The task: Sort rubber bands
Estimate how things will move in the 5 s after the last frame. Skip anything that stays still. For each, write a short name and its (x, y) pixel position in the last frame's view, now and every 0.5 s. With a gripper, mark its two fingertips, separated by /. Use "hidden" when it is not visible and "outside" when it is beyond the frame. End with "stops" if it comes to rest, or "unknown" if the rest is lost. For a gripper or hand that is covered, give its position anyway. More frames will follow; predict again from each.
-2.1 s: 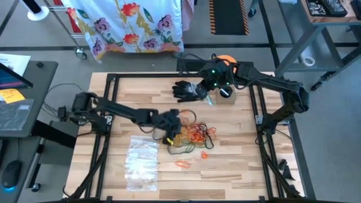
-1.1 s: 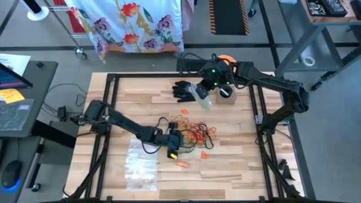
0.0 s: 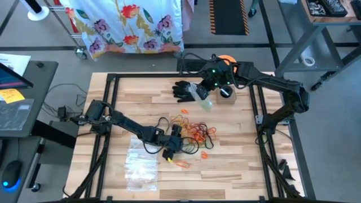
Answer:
clear zip bag: (201, 98) (202, 97) (202, 97) (200, 100) (199, 103) (197, 106) (195, 111) (192, 115) (191, 119) stops
green rubber band: (185, 144) hidden hidden hidden hidden (174, 134) hidden hidden hidden (190, 123) (193, 125)
robot's left gripper: (182, 140)/(180, 146) (181, 139)/(178, 145) (183, 140)/(180, 146) (180, 143)/(180, 144) (173, 127)/(173, 127) (179, 133)/(179, 133) (189, 118)/(189, 118) (194, 119)/(194, 119) (188, 118)/(188, 118) (184, 122)/(184, 122) (186, 116)/(186, 121)
robot's right gripper: (197, 87)/(197, 87) (197, 87)/(197, 87) (197, 88)/(197, 88) (197, 88)/(197, 88) (198, 90)/(198, 90) (191, 103)/(191, 103) (188, 112)/(188, 112) stops

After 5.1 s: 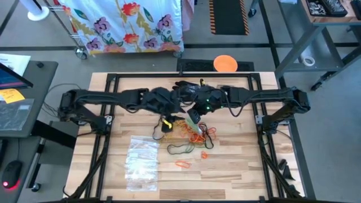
clear zip bag: (192, 121) (203, 116) (213, 111) (213, 111) (213, 112) (208, 119) (199, 127) (195, 126) (197, 127) (203, 125) (209, 118)
green rubber band: (193, 126) (205, 122) (217, 117) (217, 118) (217, 118) (212, 125) (201, 133) (197, 131) (198, 132) (204, 129) (212, 123)
green rubber band: (190, 148) hidden hidden hidden (185, 145) hidden (193, 130) (194, 128) (196, 130) (203, 128) (210, 122)
robot's left gripper: (186, 113)/(185, 119) (178, 134)/(177, 140) (192, 145)/(192, 150) (186, 140)/(187, 144) (185, 143)/(185, 143) (190, 127)/(190, 127) (196, 121)/(196, 121) (192, 121)/(192, 121) (193, 119)/(193, 120) (187, 111)/(188, 118) (181, 130)/(181, 138)
robot's right gripper: (188, 112)/(188, 112) (208, 98)/(208, 98) (209, 101)/(209, 101) (209, 102)/(209, 102) (209, 102)/(209, 102) (203, 108)/(203, 108) (191, 117)/(191, 117) (190, 115)/(190, 115) (192, 115)/(192, 115) (197, 111)/(197, 111) (203, 108)/(203, 108)

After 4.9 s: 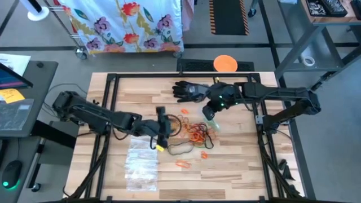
clear zip bag: (209, 119) (209, 116) (210, 116) (210, 117) (210, 122) (209, 126) (208, 131) (207, 134) (206, 134) stops
green rubber band: (212, 123) (212, 121) (213, 121) (213, 123) (212, 126) (212, 131) (211, 135) (211, 137) (209, 137) (207, 136) (206, 136)
green rubber band: (210, 122) (211, 120) (212, 120) (212, 121) (211, 125) (210, 130) (209, 134) (209, 136) (207, 136) (205, 134) (204, 135)
green rubber band: (198, 144) (198, 144) hidden hidden hidden hidden hidden hidden (199, 132) stops
robot's left gripper: (177, 120)/(177, 128) (197, 150)/(195, 156) (204, 146)/(203, 152) (200, 143)/(199, 148) (197, 147)/(197, 147) (189, 151)/(189, 151) (197, 142)/(197, 142) (198, 135)/(198, 135) (198, 128)/(198, 128) stops
robot's right gripper: (203, 109)/(203, 109) (204, 107)/(204, 107) (205, 107)/(205, 107) (205, 109)/(205, 109) (204, 112)/(204, 112) (206, 114)/(206, 114) (201, 118)/(201, 118) (202, 125)/(202, 125) (198, 125)/(198, 125) stops

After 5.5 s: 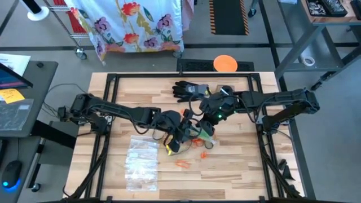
clear zip bag: (202, 135) (204, 136) (204, 135) (203, 134) (203, 132) (203, 129) (205, 121) (206, 116) (206, 114) (206, 116) (203, 114)
green rubber band: (205, 137) (207, 138) (207, 138) (206, 137) (206, 135) (206, 134) (208, 125) (209, 120) (208, 118) (208, 120) (206, 118)
green rubber band: (203, 136) (205, 138) (205, 137) (205, 137) (204, 135) (205, 133) (207, 124) (208, 119) (207, 117) (207, 119) (205, 117)
green rubber band: (200, 134) (201, 135) (201, 135) (201, 135) (201, 133) (202, 131) (205, 122) (205, 118) (205, 116) (205, 118) (202, 116)
robot's left gripper: (199, 131)/(196, 137) (199, 128)/(196, 135) (197, 127)/(195, 134) (194, 125)/(192, 132) (183, 121)/(181, 128) (174, 126)/(172, 131) (175, 129)/(174, 134) (175, 129)/(174, 135) (176, 129)/(175, 135) (177, 131)/(175, 137) (192, 140)/(191, 145)
robot's right gripper: (196, 126)/(196, 126) (196, 126)/(196, 126) (196, 126)/(196, 126) (196, 126)/(196, 126) (197, 121)/(197, 121) (200, 117)/(200, 117) (199, 113)/(199, 113) (199, 108)/(199, 108) (200, 105)/(200, 105) (200, 105)/(200, 105) (197, 103)/(197, 103)

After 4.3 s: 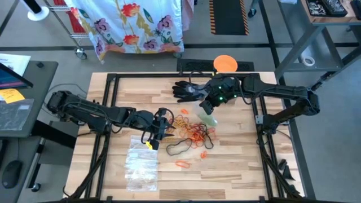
clear zip bag: (206, 116) (205, 116) (201, 111) (202, 109) (203, 110) stops
black rubber band: (206, 137) (206, 137) (207, 137) (207, 139) (206, 139) (206, 139) (200, 141) (196, 145) (196, 144) (197, 142) (197, 141)
small orange rubber band: (204, 155) (204, 155) (204, 155) (204, 155) (204, 155) (204, 155) (201, 157) (198, 160) (197, 161) stops
robot's left gripper: (176, 129)/(175, 135) (185, 139)/(184, 144) (205, 135)/(204, 140) (207, 140)/(206, 145) (197, 146)/(195, 150) (210, 129)/(209, 134) (196, 138)/(194, 143) (196, 140)/(194, 144) (203, 130)/(201, 134) (192, 130)/(190, 134) (190, 131)/(188, 136)

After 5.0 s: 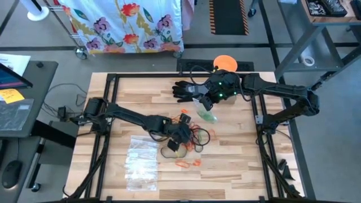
robot's left gripper: (190, 131)/(188, 136) (196, 133)/(194, 138) (203, 134)/(201, 138) (199, 134)/(197, 137) (199, 133)/(196, 136) (196, 134)/(195, 136) (204, 135)/(204, 135) (204, 137)/(203, 137) (202, 133)/(198, 138) (200, 131)/(195, 136) (196, 133)/(194, 136)

